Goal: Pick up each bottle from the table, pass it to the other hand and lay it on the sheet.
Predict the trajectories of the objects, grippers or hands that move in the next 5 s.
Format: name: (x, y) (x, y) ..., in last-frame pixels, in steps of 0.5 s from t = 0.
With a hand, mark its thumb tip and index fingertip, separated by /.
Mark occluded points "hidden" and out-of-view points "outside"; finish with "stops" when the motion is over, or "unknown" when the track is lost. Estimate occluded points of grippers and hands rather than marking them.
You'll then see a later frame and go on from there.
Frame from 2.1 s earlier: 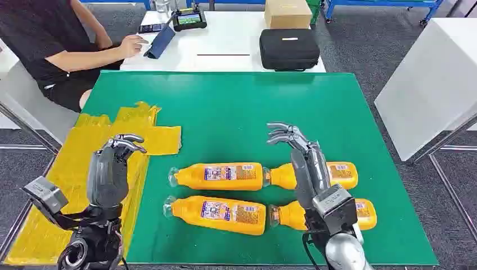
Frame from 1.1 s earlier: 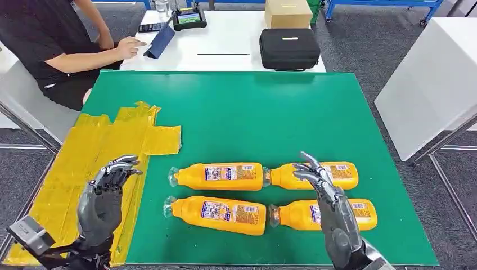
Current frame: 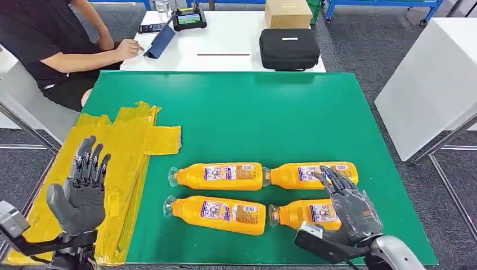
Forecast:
orange detergent bottle: (325, 215) (325, 215) (325, 215) (325, 214) (325, 213) (326, 209) (326, 207) (324, 206) (337, 183) (346, 143) (310, 107)
left robot hand: (54, 187)/(92, 136) (54, 180)/(94, 131) (54, 178)/(94, 129) (57, 174)/(97, 128) (62, 169)/(100, 126) (66, 163)/(102, 124) (68, 160)/(103, 123) (65, 157)/(98, 122) (58, 165)/(92, 126) (69, 161)/(99, 124) (108, 153)/(120, 112)
right robot hand: (317, 227)/(315, 174) (318, 228)/(317, 181) (320, 231)/(319, 186) (325, 232)/(328, 190) (332, 232)/(341, 195) (333, 229)/(340, 190) (334, 227)/(341, 192) (335, 225)/(339, 192) (341, 207)/(350, 170) (330, 169)/(365, 143) (292, 141)/(328, 117)
human hand on the left: (139, 45)/(144, 49) outside (124, 31)/(127, 35) (133, 27)/(137, 32) (149, 19)/(155, 27) (150, 22)/(154, 29) (150, 24)/(153, 31) (150, 24)/(153, 31) (149, 19)/(154, 27) stops
human hand on the right: (101, 47)/(110, 51) (96, 43)/(104, 49) (90, 42)/(100, 45) (87, 38)/(98, 39) (83, 30)/(94, 32) (83, 33)/(94, 36) (91, 48)/(100, 54) (94, 51)/(101, 54) stops

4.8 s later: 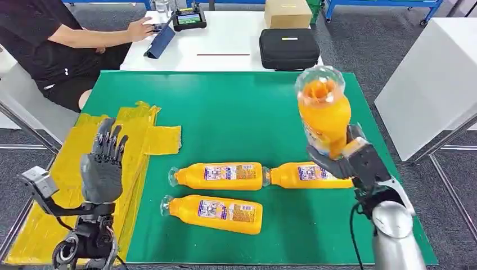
orange detergent bottle: (326, 118) (286, 90) (237, 100) (188, 111) (145, 124) (131, 141) (123, 153) (125, 155) (117, 158) (102, 166) (92, 175)
left robot hand: (86, 156)/(111, 119) (139, 149)/(133, 101) (151, 150)/(140, 96) (163, 151)/(146, 91) (172, 153)/(150, 92) (165, 164)/(144, 116) (161, 170)/(140, 133) (158, 169)/(138, 136) (146, 171)/(129, 139) (121, 180)/(115, 147) (103, 190)/(106, 158)
right robot hand: (309, 148)/(344, 125) (268, 130)/(304, 104) (238, 139)/(261, 109) (207, 148)/(217, 113) (180, 158)/(180, 119) (168, 174)/(169, 134) (160, 184)/(162, 145) (169, 189)/(170, 148) (206, 202)/(201, 151) (265, 220)/(251, 154) (305, 238)/(287, 162)
human hand on the right: (95, 50)/(101, 53) (95, 49)/(101, 51) outside outside outside outside outside outside outside outside (95, 37)/(103, 40)

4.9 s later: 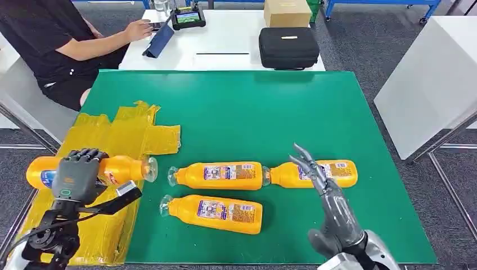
orange detergent bottle: (89, 172) (104, 190) (121, 194) (133, 192) stops
orange detergent bottle: (214, 214) (218, 215) (222, 216) (224, 216) (224, 216) (224, 216) (224, 217) (225, 218) (226, 219) (226, 221) (238, 226)
left robot hand: (101, 186)/(104, 154) (114, 204)/(117, 171) (127, 214)/(128, 174) (139, 205)/(135, 162) (118, 178)/(107, 136) (72, 177)/(68, 131) (51, 182)/(54, 135) (47, 181)/(51, 134) (43, 179)/(48, 134) (42, 174)/(47, 130) (51, 168)/(60, 131)
right robot hand: (312, 234)/(291, 157) (279, 252)/(272, 182) (270, 254)/(268, 190) (271, 239)/(272, 184) (264, 224)/(269, 175) (241, 223)/(244, 178) (226, 228)/(228, 185) (224, 232)/(227, 192) (222, 236)/(226, 199) (226, 237)/(229, 203) (242, 244)/(243, 210)

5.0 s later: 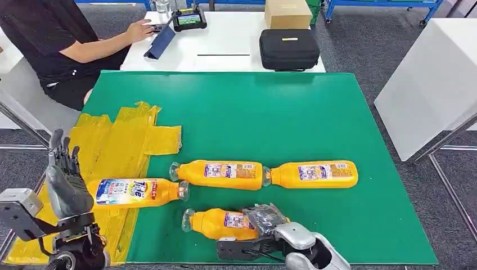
orange detergent bottle: (238, 226) (239, 231) (254, 175) (246, 139) (214, 137) (177, 141) (146, 144) (143, 147) (141, 151) (120, 157) (69, 176)
left robot hand: (51, 168)/(60, 131) (70, 174)/(89, 147) (106, 182)/(117, 144) (151, 178)/(144, 127) (163, 168)/(150, 119) (167, 156)/(152, 114) (170, 147)/(154, 112) (169, 149)/(154, 120) (168, 151)/(153, 128) (140, 154)/(124, 133) (98, 165)/(69, 146)
right robot hand: (242, 244)/(243, 210) (248, 259)/(250, 217) (253, 210)/(270, 167) (244, 177)/(264, 133) (218, 174)/(233, 129) (189, 177)/(199, 131) (164, 178)/(171, 132) (163, 182)/(171, 135) (164, 188)/(172, 139) (194, 186)/(207, 134) (260, 174)/(279, 118)

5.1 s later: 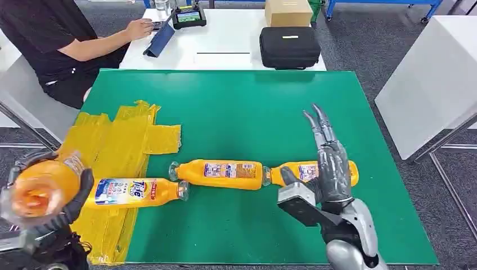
orange detergent bottle: (48, 186) (96, 189) (123, 182) (139, 169) (153, 157) stops
left robot hand: (88, 172)/(52, 153) (114, 204)/(114, 170) (128, 202)/(130, 162) (135, 182)/(123, 142) (139, 164)/(115, 124) (101, 178)/(102, 131) (62, 191)/(88, 139) (49, 192)/(87, 138) (58, 183)/(95, 129) (58, 178)/(94, 124) (54, 180)/(89, 126)
right robot hand: (284, 169)/(304, 112) (302, 194)/(318, 133) (310, 209)/(324, 149) (311, 219)/(327, 162) (315, 228)/(330, 175) (341, 222)/(355, 169) (366, 216)/(380, 163) (352, 201)/(366, 153) (309, 190)/(325, 149) (300, 193)/(313, 153) (305, 191)/(320, 153)
human hand on the left: (150, 20)/(154, 26) (149, 20)/(153, 26) (150, 20)/(154, 26) (150, 20)/(155, 26) (151, 20)/(156, 26) (149, 20)/(154, 26) (148, 20)/(152, 27) (147, 19)/(152, 26) (148, 20)/(152, 27) (145, 21)/(151, 27) (91, 32)/(101, 40)

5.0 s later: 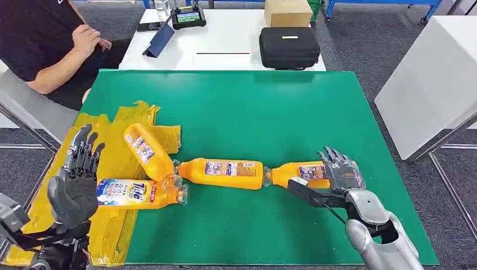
orange detergent bottle: (134, 194) (134, 194) (134, 194) (134, 194) (109, 165) (84, 136) (87, 112) (109, 92) (121, 81) stops
orange detergent bottle: (151, 154) (151, 154) (142, 104) (134, 54) (134, 54) (134, 54) (135, 54) (135, 55) stops
left robot hand: (54, 179)/(89, 125) (45, 195)/(81, 141) (43, 197)/(80, 142) (42, 198)/(79, 144) (40, 192)/(77, 139) (37, 186)/(75, 133) (43, 177)/(81, 127) (54, 166)/(92, 119) (67, 153)/(104, 111) (82, 139)/(117, 102) (90, 120)/(122, 88)
right robot hand: (305, 190)/(319, 152) (314, 197)/(329, 165) (312, 196)/(328, 163) (309, 195)/(326, 161) (311, 189)/(328, 154) (312, 182)/(330, 147) (314, 180)/(330, 147) (315, 183)/(329, 152) (317, 184)/(329, 155) (319, 185)/(328, 155) (326, 190)/(327, 158)
human hand on the left: (88, 26)/(100, 33) (140, 114)/(121, 147) (133, 94)/(135, 116) (127, 75)/(148, 86) (107, 93)/(125, 109) (88, 112)/(102, 132) (96, 94)/(107, 112) (123, 52)/(131, 62) (141, 26)/(147, 31) (146, 24)/(152, 29) (146, 25)/(151, 31)

